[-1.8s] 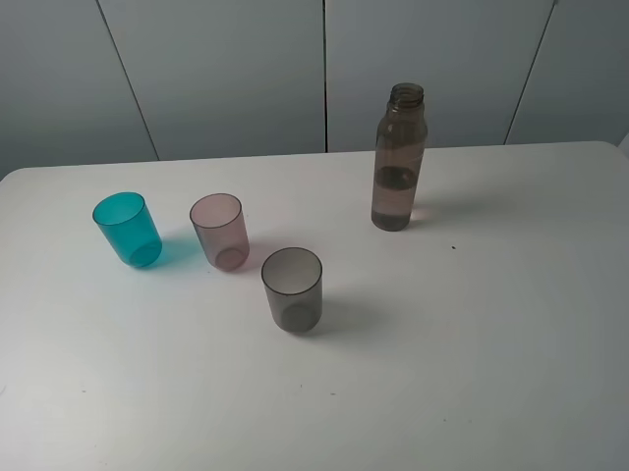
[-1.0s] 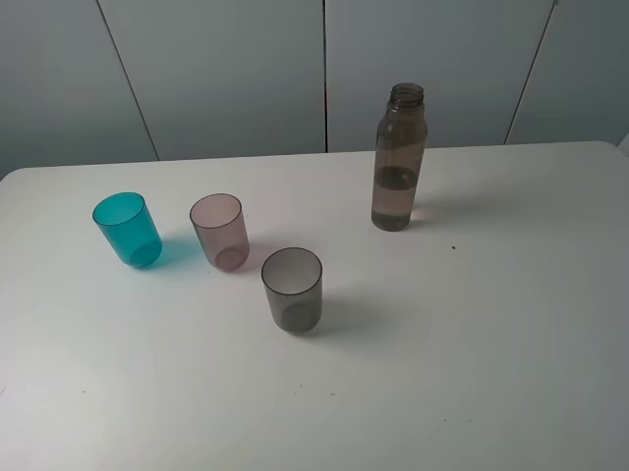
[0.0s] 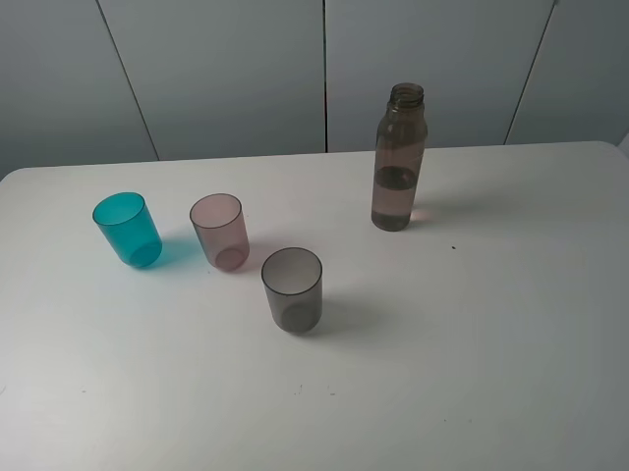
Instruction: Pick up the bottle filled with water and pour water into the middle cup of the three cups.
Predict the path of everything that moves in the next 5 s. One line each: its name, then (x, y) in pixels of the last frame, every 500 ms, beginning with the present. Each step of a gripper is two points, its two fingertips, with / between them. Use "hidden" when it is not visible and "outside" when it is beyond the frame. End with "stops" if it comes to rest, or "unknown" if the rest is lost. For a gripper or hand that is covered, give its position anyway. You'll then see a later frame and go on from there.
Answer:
black robot gripper: outside outside outside (510, 86)/(514, 79) (409, 151)/(415, 143) (387, 178)/(397, 172) (369, 199)/(390, 193) (365, 197)/(411, 186) (364, 182)/(421, 168) (363, 177)/(423, 164) (362, 171)/(425, 159)

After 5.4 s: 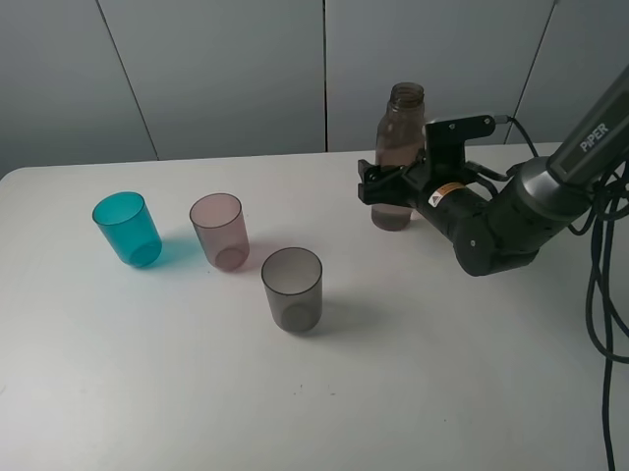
translucent brown bottle: (398, 160) (398, 160) (398, 160) (399, 160) (399, 160) (393, 144) (369, 108) (336, 96) (322, 117) (310, 135) (302, 147)
black robot gripper: (361, 167)/(427, 156) (363, 167)/(428, 157) (361, 168)/(426, 158) (364, 168)/(421, 159) (368, 169)/(417, 160) (361, 156)/(411, 146) (339, 127)/(388, 114) (313, 122)/(356, 101) (306, 147)/(343, 117) (297, 166)/(328, 132) (297, 179)/(317, 138)

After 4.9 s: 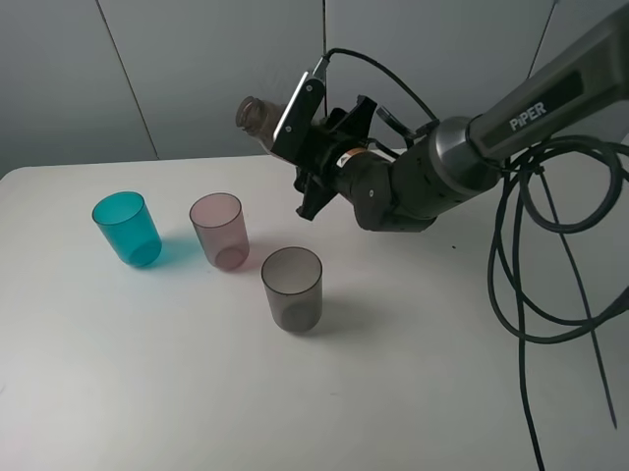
translucent brown bottle: (305, 146) (294, 151) (295, 157) (296, 162) (294, 162) (293, 163) (293, 162) (292, 158) (290, 154) (289, 152) (288, 147)
black robot gripper: (298, 178)/(320, 138) (293, 184)/(308, 137) (296, 188)/(306, 139) (299, 192)/(303, 140) (302, 190)/(298, 138) (303, 190)/(295, 138) (304, 189)/(292, 138) (303, 186)/(290, 136) (301, 180)/(285, 132) (301, 178)/(283, 130) (300, 174)/(279, 126)

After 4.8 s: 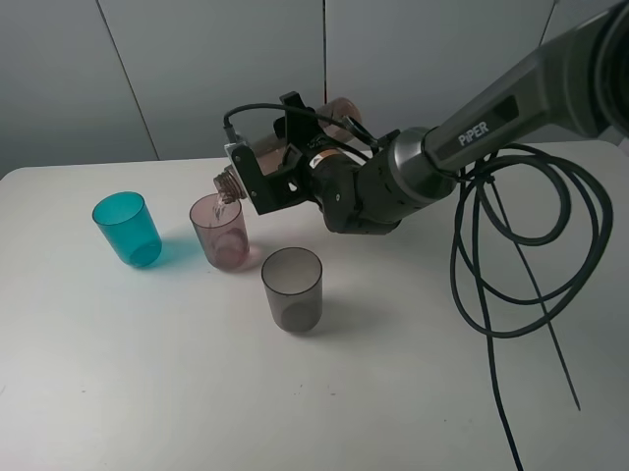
translucent brown bottle: (289, 150) (286, 145) (280, 136) (277, 136) (274, 136) (271, 135) (270, 134) (277, 132) (285, 128) (342, 125) (408, 122)
black robot gripper: (301, 176)/(281, 129) (299, 171)/(278, 124) (294, 165)/(271, 118) (292, 164)/(267, 118) (290, 163)/(263, 118) (289, 162)/(259, 119) (289, 162)/(258, 119) (288, 163)/(275, 116) (286, 165)/(294, 113) (327, 154)/(355, 120) (376, 140)/(424, 128)

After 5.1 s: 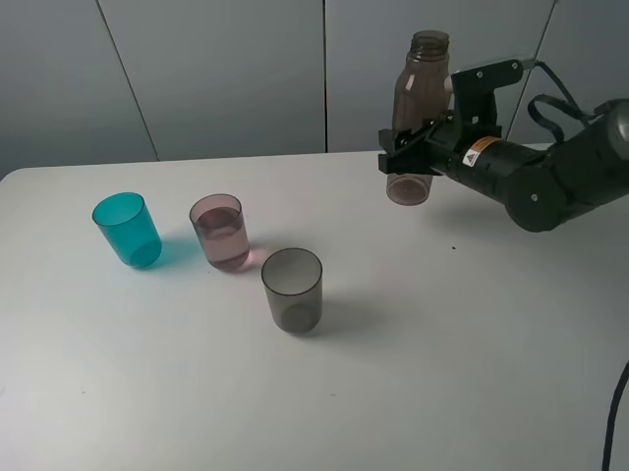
translucent brown bottle: (419, 122) (368, 125) (365, 140) (365, 145) (365, 150) (365, 155) stops
black robot gripper: (383, 138)/(435, 130) (336, 143)/(382, 129) (334, 157)/(380, 144) (333, 163)/(380, 148) (332, 169)/(380, 151) (330, 174)/(379, 155) (331, 191)/(383, 170) (334, 209)/(388, 187) (342, 216)/(393, 193) (365, 212)/(412, 184) outside

